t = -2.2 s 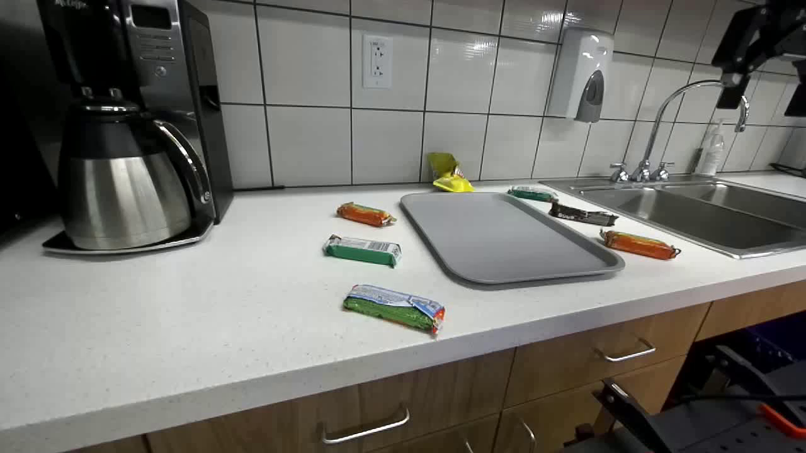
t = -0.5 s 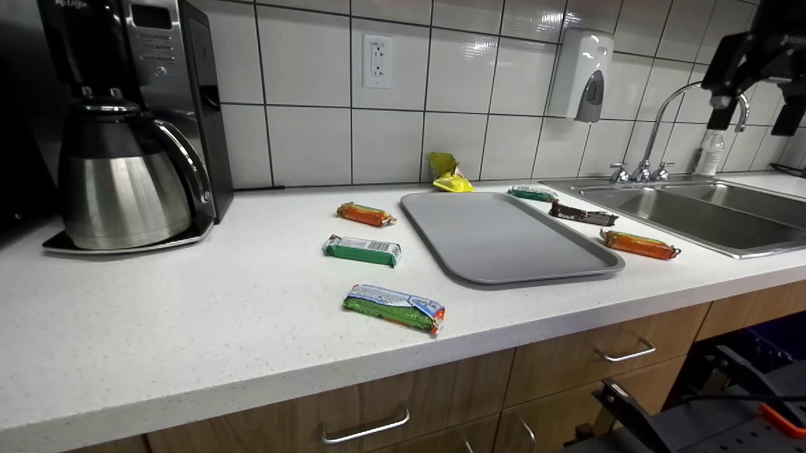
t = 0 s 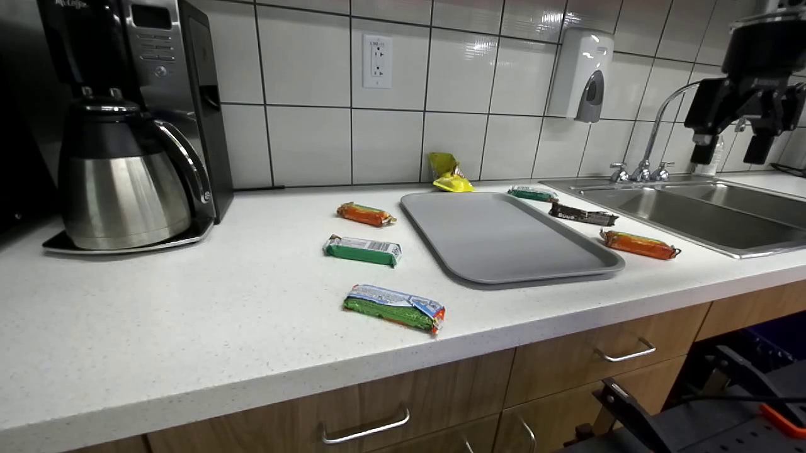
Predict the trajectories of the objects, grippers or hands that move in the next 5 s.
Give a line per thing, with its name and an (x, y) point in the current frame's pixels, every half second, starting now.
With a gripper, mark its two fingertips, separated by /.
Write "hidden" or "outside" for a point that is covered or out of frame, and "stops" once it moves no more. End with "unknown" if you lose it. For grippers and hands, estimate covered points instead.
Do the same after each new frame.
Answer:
gripper: (749, 163)/(703, 165) (725, 187)/(693, 192) (700, 195)/(681, 203) (674, 206)/(663, 215) (648, 214)/(642, 225) (644, 215)/(640, 227) (644, 215)/(640, 227) (642, 216)/(638, 229) (638, 224)/(638, 240) (634, 232)/(635, 249) (632, 239)/(633, 251)

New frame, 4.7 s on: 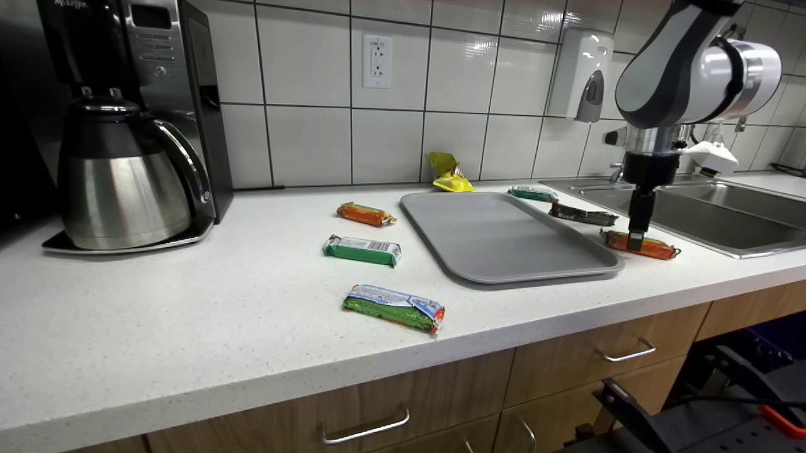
orange snack bar: (640, 245) (641, 244) (642, 242) (629, 233) (615, 224) (597, 224) (581, 235) (576, 248) stops
gripper: (634, 233)/(635, 250) (632, 242)/(633, 251) (634, 239)/(634, 247) (631, 226)/(632, 234) (613, 219)/(614, 226) (584, 221)/(586, 230) (569, 233)/(572, 242) (566, 248)/(568, 257) (566, 238)/(569, 254) (574, 214)/(575, 231) (588, 198)/(586, 214)

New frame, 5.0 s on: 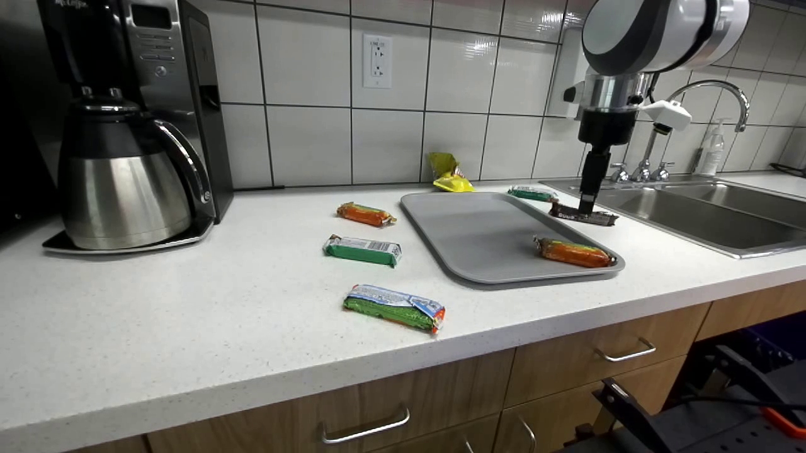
dark brown snack bar: (583, 215) (583, 215) (583, 215) (583, 215) (583, 215) (583, 215) (583, 215) (583, 215) (579, 210) (576, 204) (572, 198)
gripper: (588, 198)/(586, 214) (595, 190)/(590, 205) (594, 189)/(587, 203) (586, 197)/(579, 210) (587, 202)/(579, 214) (591, 204)/(584, 216) (585, 206)/(579, 218) (583, 214)/(580, 221) (582, 216)/(580, 219) (579, 202)/(578, 205) (570, 200)/(569, 204)

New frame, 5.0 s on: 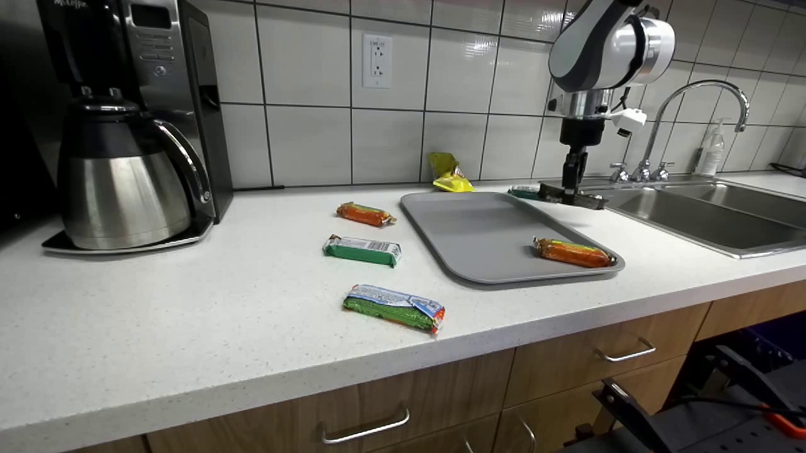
dark brown snack bar: (572, 198) (556, 206) (543, 212) (530, 219) (529, 221) stops
gripper: (570, 200)/(569, 204) (553, 209)/(552, 212) (535, 215)/(535, 219) (528, 222)/(527, 226) (529, 219)/(526, 228) (533, 210)/(528, 222) (534, 209)/(529, 222) (536, 206)/(530, 218) (542, 194)/(534, 206) (546, 187)/(537, 199) (545, 185)/(534, 196)

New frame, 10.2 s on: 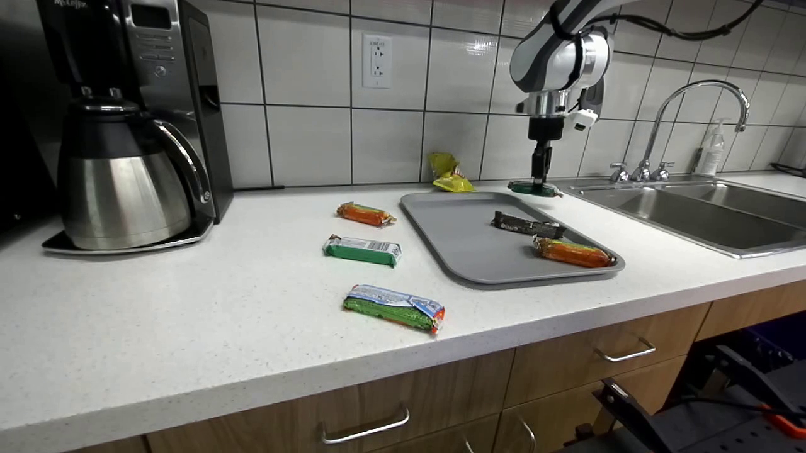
green snack bar: (534, 189) (532, 193) (524, 196) (514, 203) (511, 205) stops
gripper: (540, 189)/(539, 193) (538, 193)/(537, 197) (529, 196)/(528, 200) (518, 203)/(517, 207) (517, 205)/(516, 209) (518, 199)/(515, 207) (514, 196)/(509, 205) (495, 193)/(487, 203) (472, 195)/(459, 205) (453, 192)/(438, 202) (430, 188)/(414, 200)

